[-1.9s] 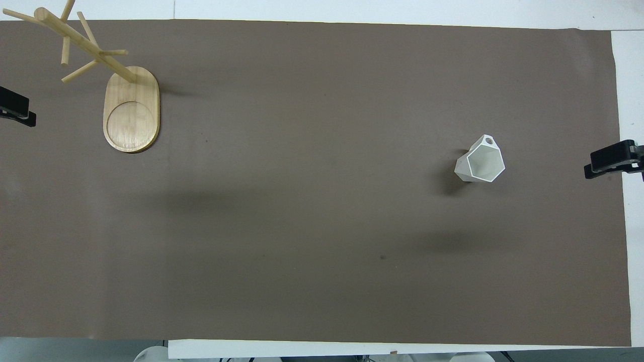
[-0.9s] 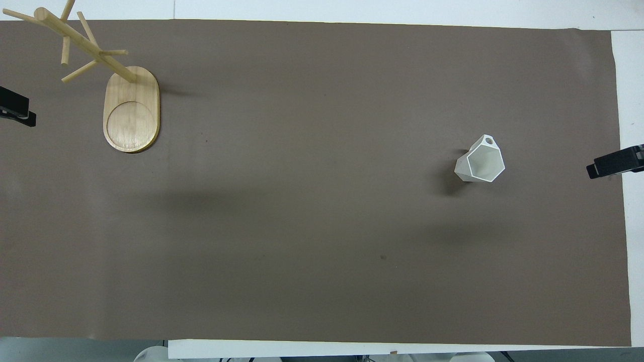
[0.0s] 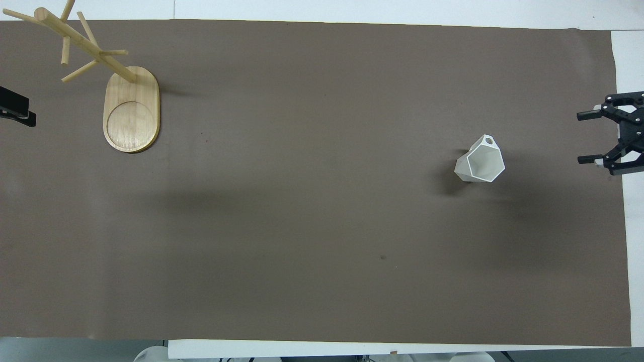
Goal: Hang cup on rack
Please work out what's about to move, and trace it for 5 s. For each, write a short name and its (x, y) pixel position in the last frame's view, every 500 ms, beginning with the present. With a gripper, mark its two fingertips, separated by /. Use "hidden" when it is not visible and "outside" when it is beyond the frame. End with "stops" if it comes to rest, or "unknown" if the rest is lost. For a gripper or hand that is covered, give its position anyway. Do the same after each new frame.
white hexagonal cup: (480, 160) (480, 160) (480, 160) (479, 160) (476, 162) (474, 161) (473, 161) (464, 160) (414, 131) (332, 122) (273, 133)
robot's left gripper: (26, 120)/outside (26, 120)/outside (26, 120)/outside (26, 120)/outside (26, 120)/outside (26, 120)/outside (26, 120)/outside (26, 120)/outside (26, 120)/outside (27, 120)/outside (128, 108)/(74, 114)
robot's right gripper: (580, 118)/(580, 158) (539, 129)/(541, 167) (495, 144)/(498, 179) (492, 153)/(494, 188) (478, 157)/(481, 192) (472, 151)/(474, 186) (464, 152)/(467, 187) (451, 153)/(454, 182) (414, 122)/(416, 152) (318, 113)/(314, 143) (263, 134)/(255, 164)

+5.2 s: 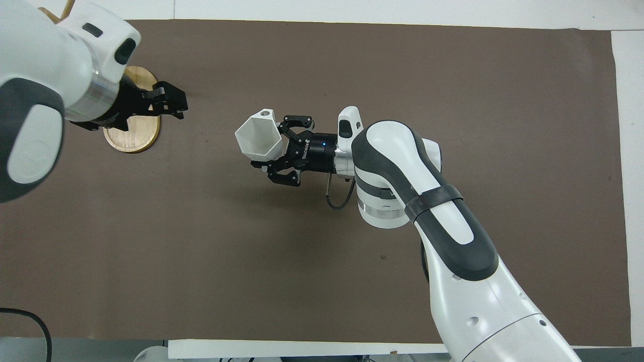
white hexagonal cup: (261, 137) (259, 137) (259, 137) (258, 136) (254, 128) (221, 102) (154, 58) (147, 48) (147, 57) (136, 64) (130, 70)
robot's left gripper: (175, 112)/(124, 124) (236, 121)/(193, 140) (255, 148)/(227, 160) (246, 151)/(242, 153) (245, 142)/(243, 144) (195, 107)/(192, 108) (137, 76)/(136, 78) (138, 69)/(137, 71) (136, 77)/(135, 79) (131, 83)/(130, 85) (121, 88)/(119, 90)
robot's right gripper: (263, 132)/(254, 162) (260, 131)/(251, 162) (261, 131)/(251, 162) (260, 131)/(251, 161) (275, 117)/(264, 153) (403, 101)/(404, 139) (521, 110)/(516, 150) (601, 119)/(564, 147) (635, 152)/(581, 157) outside/(592, 167) (641, 165)/(586, 167)

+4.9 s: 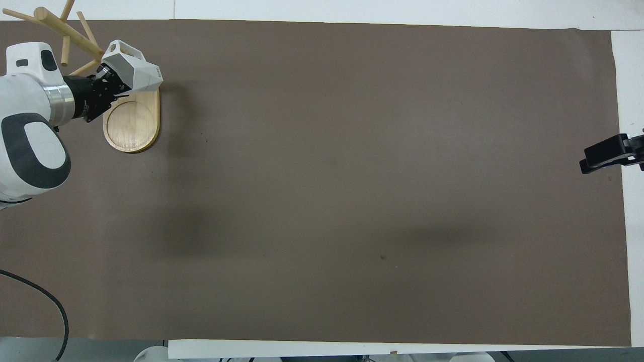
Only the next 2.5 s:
white hexagonal cup: (132, 69) (119, 75) (128, 64) stops
robot's left gripper: (123, 87)/(122, 89) (106, 91)/(105, 95) (103, 89)/(85, 116) (67, 98)/(30, 121) (44, 123)/outside (24, 123)/outside

